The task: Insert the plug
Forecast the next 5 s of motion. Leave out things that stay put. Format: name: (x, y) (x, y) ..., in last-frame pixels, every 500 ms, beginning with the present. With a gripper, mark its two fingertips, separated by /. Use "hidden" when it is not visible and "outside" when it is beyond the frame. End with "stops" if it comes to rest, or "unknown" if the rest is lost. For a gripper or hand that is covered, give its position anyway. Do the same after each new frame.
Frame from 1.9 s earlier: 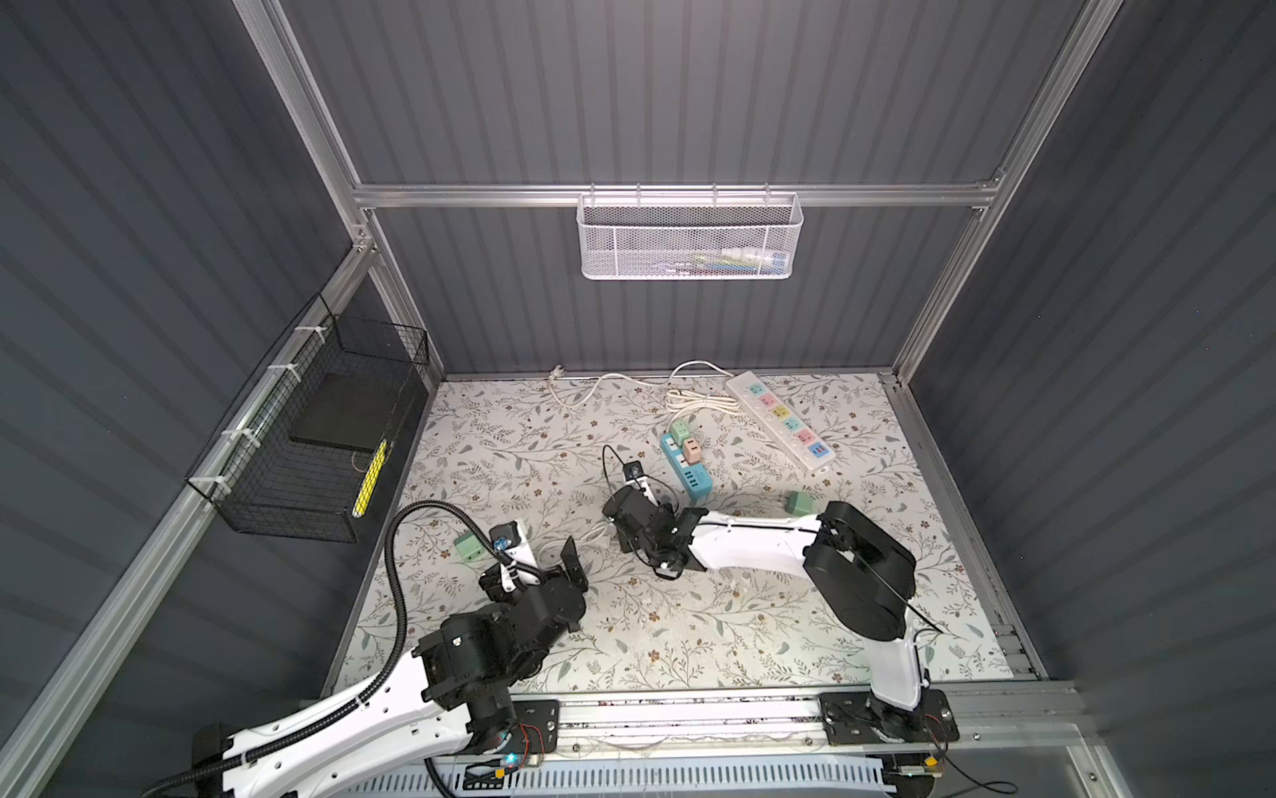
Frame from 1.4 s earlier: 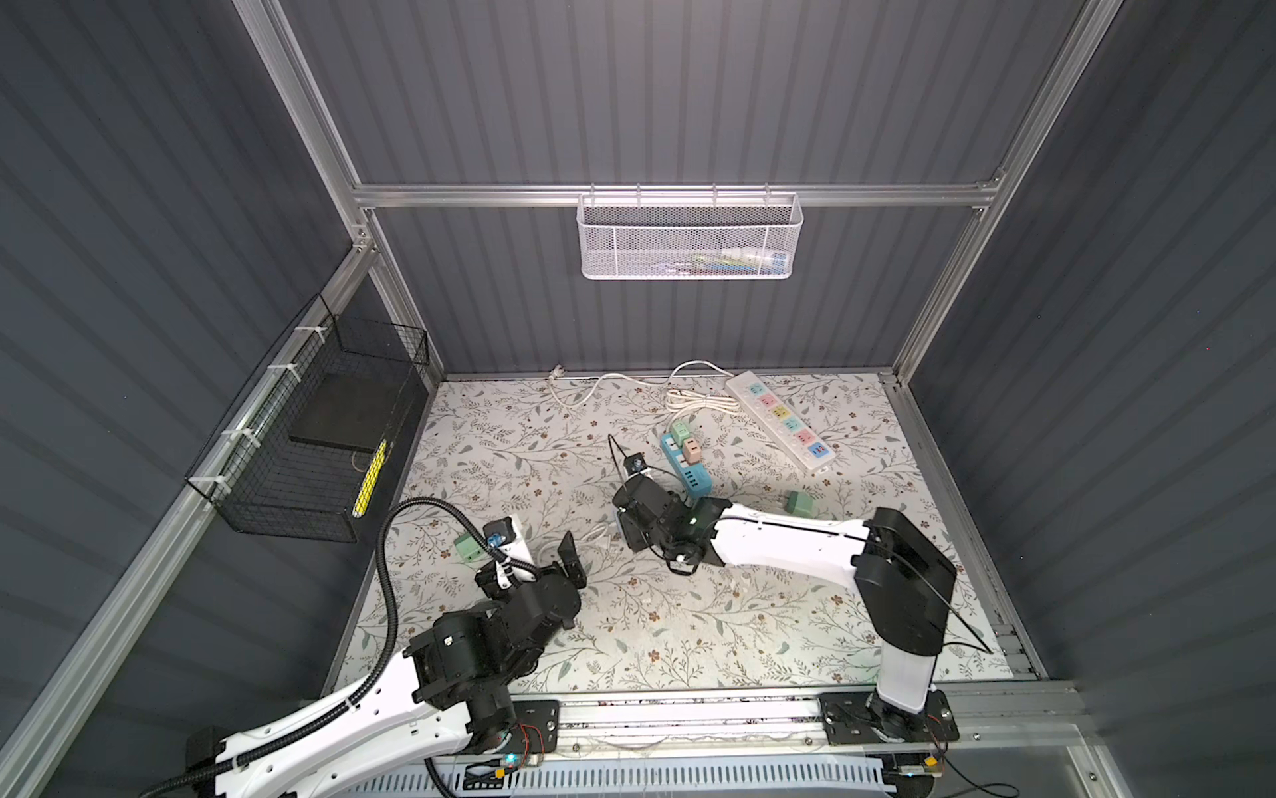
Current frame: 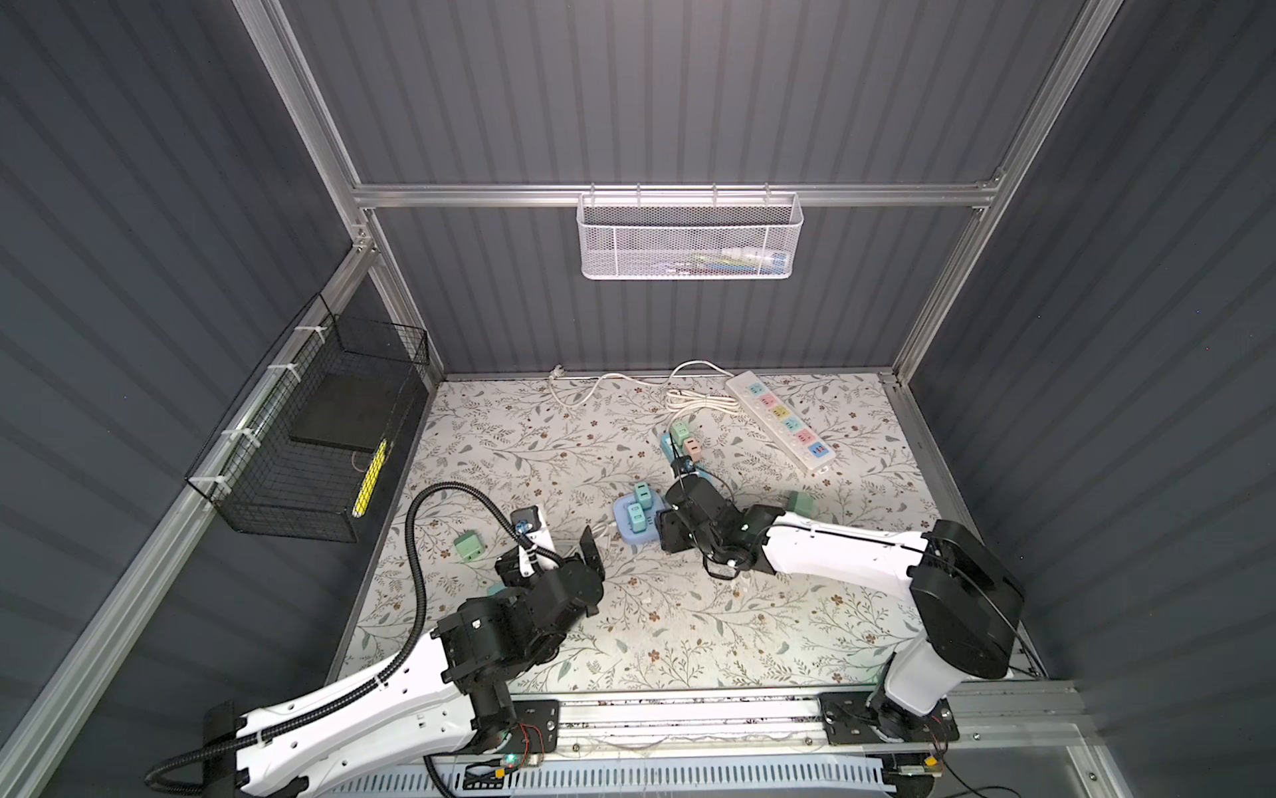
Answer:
blue square socket block: (638, 515) (636, 513) (605, 476) (592, 461) stops
long white power strip: (780, 419) (780, 419) (780, 419) (780, 419) (780, 419) (780, 419) (779, 420) (778, 421) (764, 428) (760, 436) (753, 484)
left gripper: (506, 549)/(588, 525) (504, 549)/(586, 523) (500, 546)/(583, 520) (504, 538)/(575, 515) (529, 525)/(580, 521) (554, 513)/(586, 527) (548, 498)/(577, 497) (542, 483)/(568, 467) (554, 439)/(572, 465) (552, 436)/(570, 464) (557, 446)/(573, 472)
right gripper: (660, 513)/(668, 549) (642, 527)/(650, 561) (616, 487)/(621, 519) (620, 475)/(624, 507) (711, 446)/(708, 478) (801, 417)/(792, 449) (798, 412)/(788, 442) (795, 407)/(784, 435) (749, 452)/(802, 462) (740, 464)/(794, 466) (732, 522)/(789, 525)

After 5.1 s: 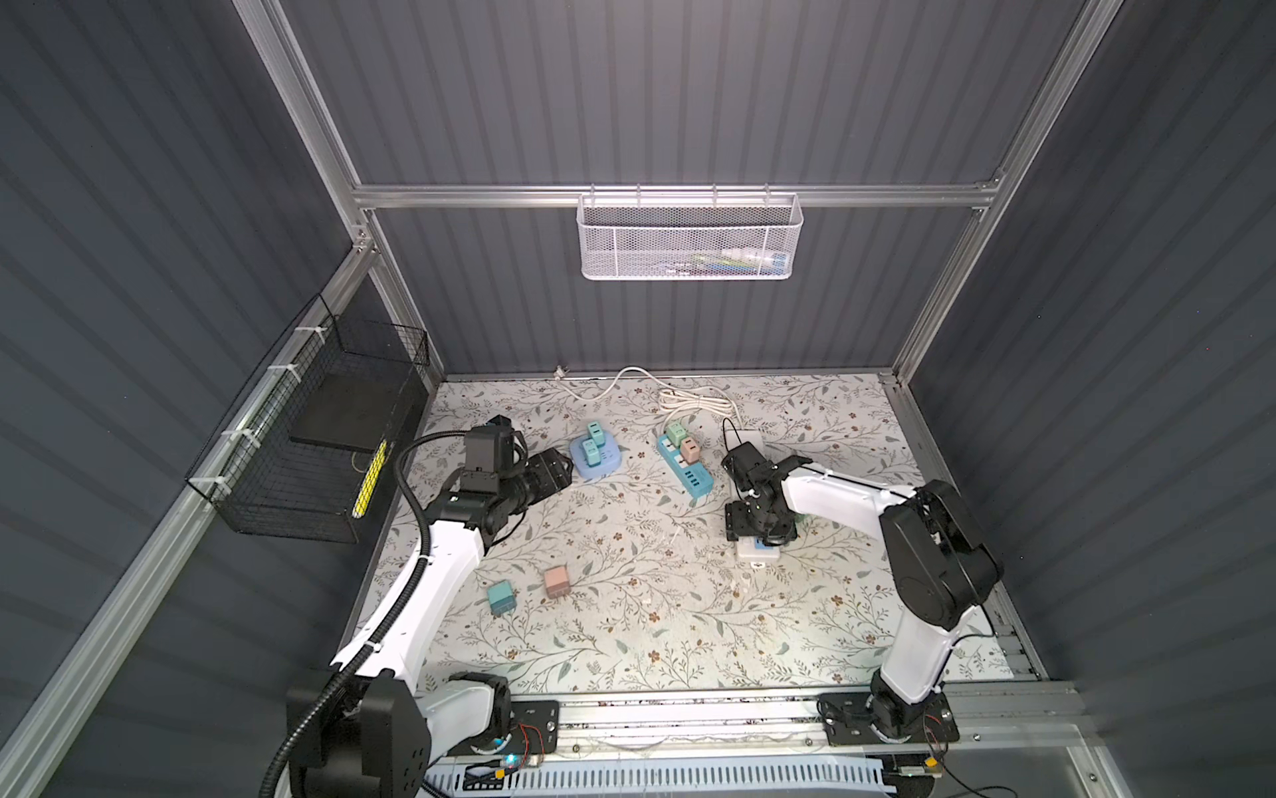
green plug: hidden hidden hidden (800, 509) (801, 510) (805, 515) (805, 515) hidden hidden (666, 533) (666, 533)
left gripper: (558, 449)/(574, 475) (562, 455)/(578, 479) (571, 447)/(587, 471) (580, 439)/(596, 463) (582, 440)/(598, 463) (582, 439)/(598, 463) (579, 441)/(595, 465) (573, 450)/(588, 474) (566, 459)/(582, 483) (611, 464)/(622, 491) (650, 506)/(676, 526)
right gripper: (730, 535)/(788, 539) (730, 549)/(788, 549) (755, 515)/(809, 529) (780, 481)/(831, 509) (787, 501)/(826, 525) (792, 509)/(821, 524) (779, 513)/(809, 524) (716, 525)/(748, 532) (654, 537)/(686, 541) (672, 510)/(709, 522) (743, 487)/(779, 509)

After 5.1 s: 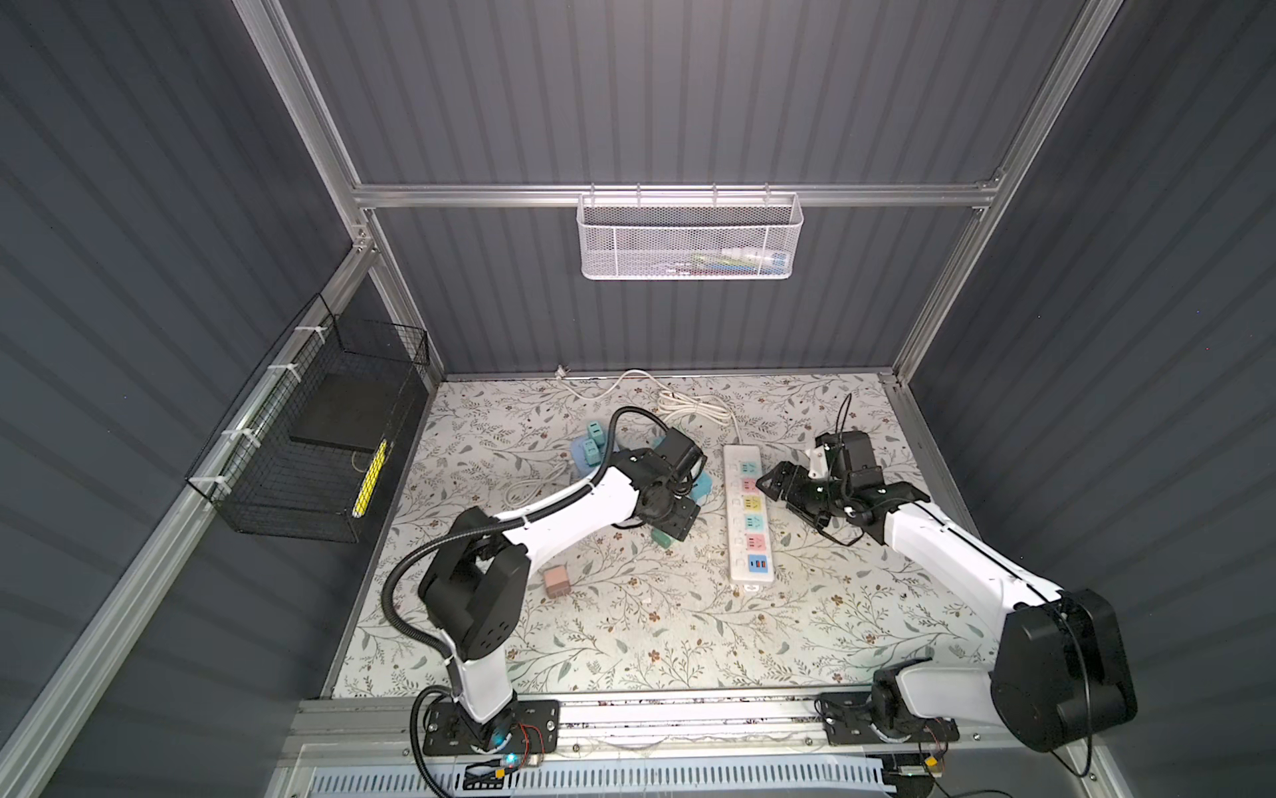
green plug: (666, 533) hidden hidden hidden hidden (714, 491) (716, 493) (719, 489) (748, 465) stops
left gripper: (658, 517)/(688, 535) (658, 531)/(686, 549) (658, 535)/(680, 551) (674, 517)/(692, 535) (694, 496)/(708, 515) (706, 483)/(719, 503) (708, 483)/(722, 503) (706, 479)/(723, 506) (602, 485)/(664, 493) (552, 505)/(628, 499) (550, 507)/(626, 501)
right gripper: (760, 483)/(795, 507) (754, 481)/(788, 503) (766, 485)/(795, 507) (753, 483)/(779, 505) (740, 482)/(758, 502) (727, 481)/(739, 500) (716, 481)/(724, 499) (719, 476)/(730, 494) (742, 455)/(748, 477) (750, 439)/(750, 463) (744, 441)/(744, 463)

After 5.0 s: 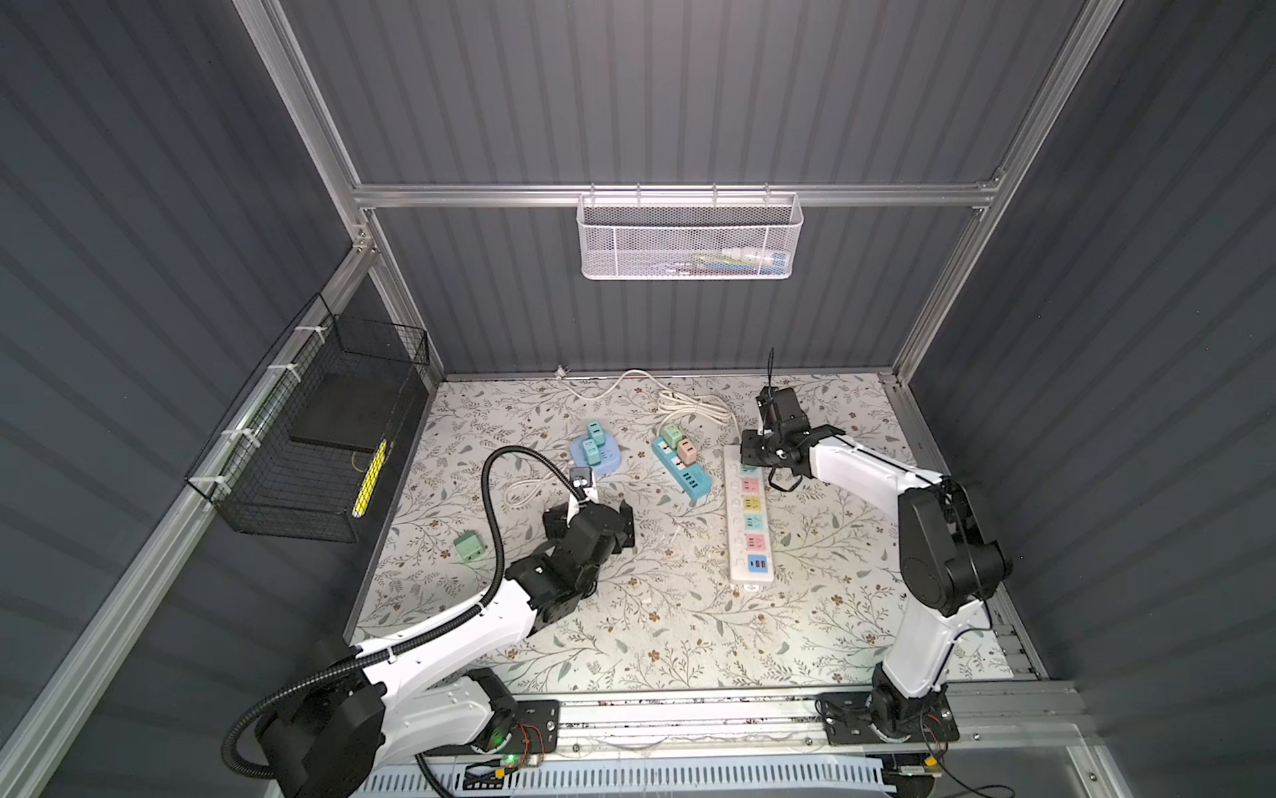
left gripper: (550, 507)/(626, 501) (545, 507)/(621, 501) (541, 508)/(617, 496) (542, 502)/(616, 490) (539, 493)/(613, 480) (535, 485)/(610, 471) (531, 484)/(608, 470) (539, 529)/(598, 525) (548, 576)/(586, 579) (553, 583)/(579, 589) (588, 565)/(612, 571)
right gripper: (744, 441)/(744, 463) (742, 444)/(742, 466) (737, 447)/(737, 470) (737, 449)/(737, 479) (745, 442)/(743, 474) (752, 436)/(750, 468) (756, 433)/(752, 465) (761, 431)/(756, 465) (765, 440)/(759, 474) (769, 447)/(763, 481) (774, 452)/(767, 484)

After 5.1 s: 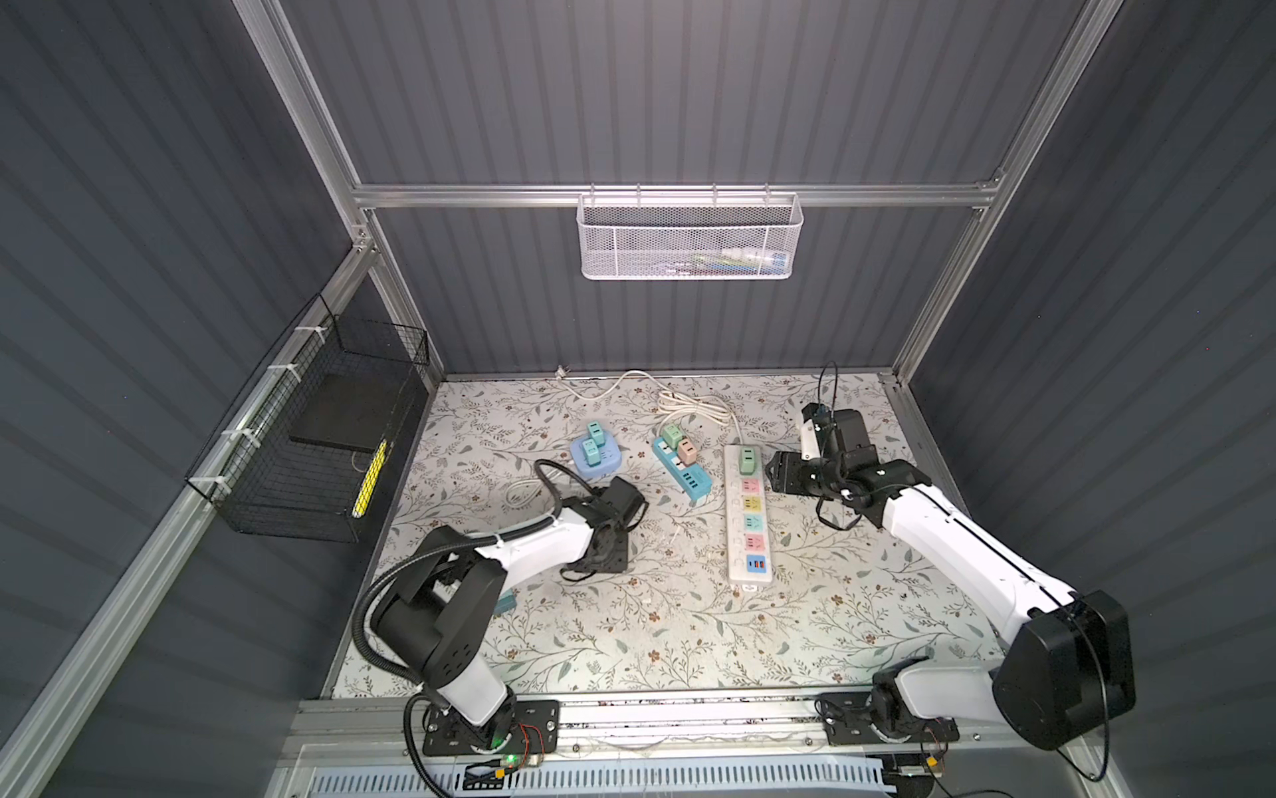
pink plug: hidden hidden hidden hidden hidden hidden hidden (710, 477) (716, 472) (738, 485) hidden
left gripper: (596, 561)/(620, 567) (634, 565)/(656, 573) (641, 558)/(666, 571) (637, 557)/(660, 569) (633, 557)/(653, 567) (652, 513)/(669, 526) (676, 491)/(690, 508) (700, 469)/(712, 489) (667, 467)/(702, 485) (591, 487)/(654, 484) (567, 505)/(639, 504)
right gripper: (776, 453)/(768, 485) (774, 469)/(766, 499) (765, 457)/(756, 485) (780, 452)/(766, 476) (780, 456)/(764, 480) (756, 461)/(746, 482) (733, 463)/(729, 484) (710, 465)/(712, 487) (711, 463)/(715, 482) (737, 477)/(742, 497) (742, 476)/(744, 500)

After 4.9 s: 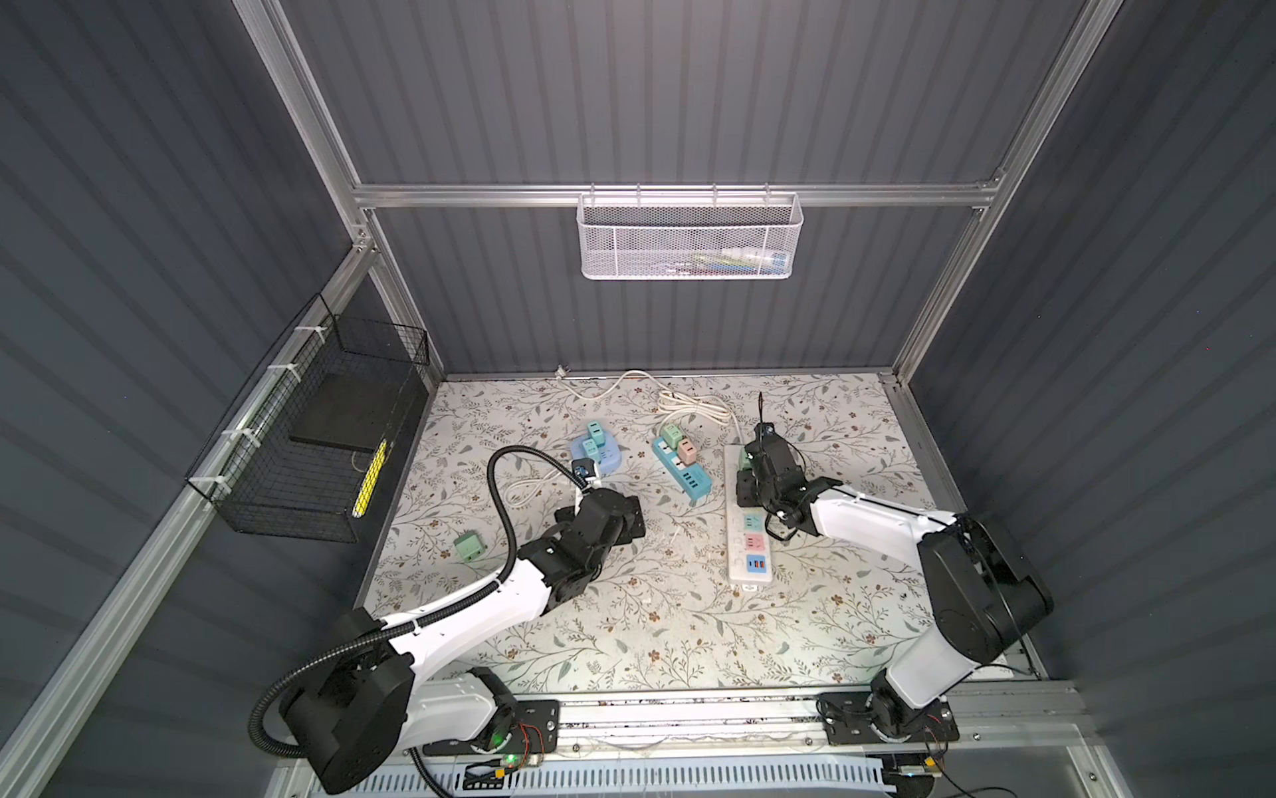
left gripper: (568, 505)/(640, 505) (564, 505)/(637, 503) (560, 504)/(634, 502) (556, 504)/(630, 499) (552, 508)/(628, 502) (552, 505)/(628, 500) (552, 503)/(628, 498) (545, 502)/(620, 498) (510, 520)/(568, 518) (493, 576)/(541, 554) (490, 613)/(540, 574)
right gripper: (742, 477)/(744, 501) (741, 475)/(743, 496) (739, 473)/(741, 495) (737, 471)/(737, 495) (734, 468)/(734, 496) (740, 462)/(739, 490) (746, 455)/(744, 485) (752, 452)/(749, 482) stops

